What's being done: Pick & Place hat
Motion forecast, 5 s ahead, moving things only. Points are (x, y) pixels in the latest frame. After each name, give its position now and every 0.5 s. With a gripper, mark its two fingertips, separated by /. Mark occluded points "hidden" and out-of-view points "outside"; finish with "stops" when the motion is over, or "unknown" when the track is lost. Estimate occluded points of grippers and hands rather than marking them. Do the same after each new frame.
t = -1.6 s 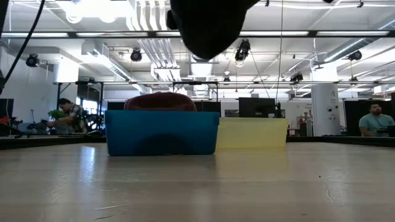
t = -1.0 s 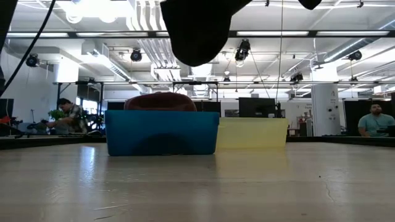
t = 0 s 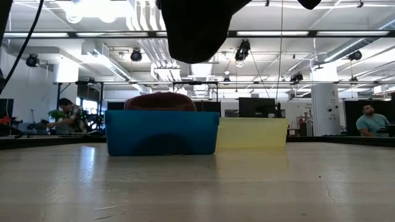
dark baseball cap: (199, 19) (193, 20) (187, 20) (188, 15) (189, 9) (186, 9) (179, 11) (174, 7) (172, 6) (170, 7) (169, 7)
robot's left gripper: (196, 12)/(200, 7) (215, 20)/(219, 14) outside (157, 3)/outside (154, 25)/(157, 20) outside (196, 36)/(200, 30) (197, 20)/(201, 13) (196, 15)/(202, 4) (173, 11)/(178, 1) outside

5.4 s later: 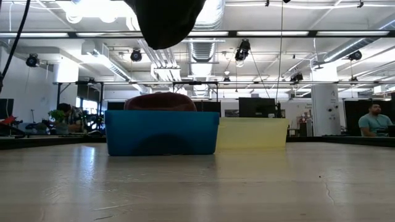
dark baseball cap: (169, 7) (174, 7) (194, 11) (215, 15) (226, 58) (237, 100) (236, 118) (239, 121) stops
robot's left gripper: (142, 14)/(144, 9) (165, 18)/(167, 12) outside (155, 3)/(158, 2) (154, 20)/(155, 23) (165, 24)/(167, 26) (169, 27)/(170, 29) (175, 23)/(178, 24) (173, 27)/(175, 28) (174, 28)/(177, 29) (154, 46)/(156, 48)
robot's right gripper: outside outside outside outside (251, 46)/(251, 46) (249, 88)/(249, 88) (228, 106)/(231, 109) (227, 109)/(238, 119) (248, 99)/(258, 108) (269, 87)/(276, 89) (245, 115)/(249, 114)

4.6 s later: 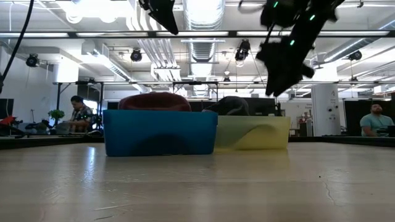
gray baseball cap: hidden hidden hidden hidden hidden hidden hidden hidden (45, 21) (180, 73) (211, 108)
robot's left gripper: (174, 29)/(177, 30) (144, 52)/(146, 55) (100, 83)/(97, 84) (30, 82)/(14, 69) outside outside outside outside outside outside (205, 7)/(204, 8)
robot's right gripper: (267, 94)/(274, 95) (242, 122)/(246, 121) (249, 103)/(250, 101) (243, 87)/(245, 87) (241, 66)/(241, 69) (266, 33)/(265, 40) (265, 30)/(266, 37) (264, 29)/(264, 35) (283, 23)/(281, 30) (358, 16)/(354, 25) outside

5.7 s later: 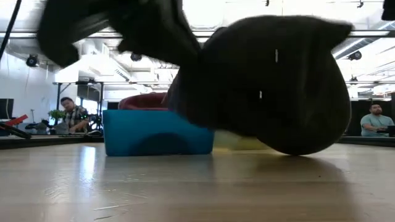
gray baseball cap: (264, 84) (272, 88) (268, 105) (284, 117) (278, 126) (276, 129) (278, 137) (278, 154) (272, 142) (267, 139) (267, 139)
robot's left gripper: (209, 57)/(208, 59) (209, 70)/(203, 71) (183, 26)/(163, 5) (265, 52)/(269, 40) (235, 108)/(231, 96) (252, 159)/(252, 161) (271, 119)/(277, 115) (220, 133)/(218, 135) (182, 152)/(177, 159) (199, 49)/(196, 45) (124, 37)/(116, 28)
robot's right gripper: outside outside/(392, 26) (342, 113)/(348, 127) (352, 133)/(354, 143) (353, 148)/(355, 153) (335, 96)/(336, 112) (289, 28)/(294, 63) (327, 172)/(326, 173) (348, 127)/(338, 129) (306, 20)/(280, 50) (211, 131)/(209, 122)

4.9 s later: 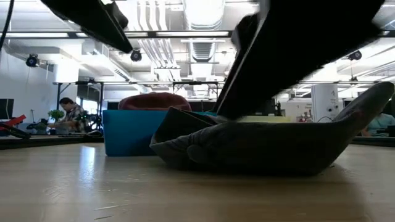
gray baseball cap: (267, 139) (262, 139) (264, 95) (256, 67) (238, 71) (243, 102) (235, 105) (232, 105) (231, 108) (231, 113) (232, 115)
robot's left gripper: (131, 44)/(124, 35) (102, 40)/(92, 31) (109, 27)/(99, 19) (126, 3)/outside (148, 10)/(149, 5) (165, 16)/(170, 10) (164, 24)/(170, 19) (186, 42)/(190, 37) (209, 70)/(210, 67) (202, 91)/(204, 87) (191, 100)/(193, 96)
robot's right gripper: (228, 112)/(221, 110) (192, 178)/(209, 166) (192, 18)/(192, 19) outside (231, 15)/(231, 15) (235, 69)/(235, 69) (218, 73)/(218, 74) (217, 73)/(216, 77) (210, 64)/(209, 70) (239, 75)/(241, 78) (248, 111)/(249, 112)

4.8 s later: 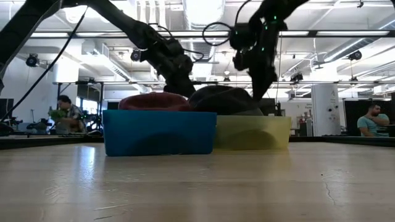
dark baseball cap: (241, 126) (243, 126) (242, 127) (243, 128) (244, 128) (246, 128) (247, 128) (247, 128) (247, 128) (247, 128) (259, 128)
gray baseball cap: (231, 113) (234, 117) (235, 119) (235, 120) (235, 120) (238, 122) (238, 122) (238, 122) (238, 122) (238, 122) (253, 123)
blue plastic bin: (160, 133) (160, 133) (159, 133) (159, 133) (159, 133) (159, 133) (159, 133) (159, 133) (159, 133) (158, 133) (175, 127)
yellow plastic bin: (247, 133) (250, 131) (250, 132) (250, 133) (251, 133) (253, 133) (253, 133) (253, 133) (253, 133) (253, 133) (266, 133)
maroon cap: (156, 120) (156, 120) (155, 120) (154, 120) (154, 120) (154, 120) (154, 120) (154, 120) (154, 120) (157, 118) (181, 117)
robot's left gripper: (194, 94)/(195, 90) (192, 104)/(194, 99) (210, 92)/(211, 89) (198, 92)/(201, 90) (197, 71)/(200, 69) (195, 75)/(198, 73) (195, 69)/(196, 65) (147, 78)/(145, 73) (147, 99)/(147, 93) (147, 131)/(145, 130) (162, 127)/(162, 127)
robot's right gripper: (256, 98)/(257, 99) (252, 127)/(253, 127) (246, 125)/(246, 125) (253, 114)/(252, 113) (253, 112)/(253, 111) (251, 128)/(249, 126) (265, 98)/(264, 98) (280, 101)/(275, 101) (280, 112)/(269, 111) (278, 117)/(265, 114) (264, 122)/(259, 120)

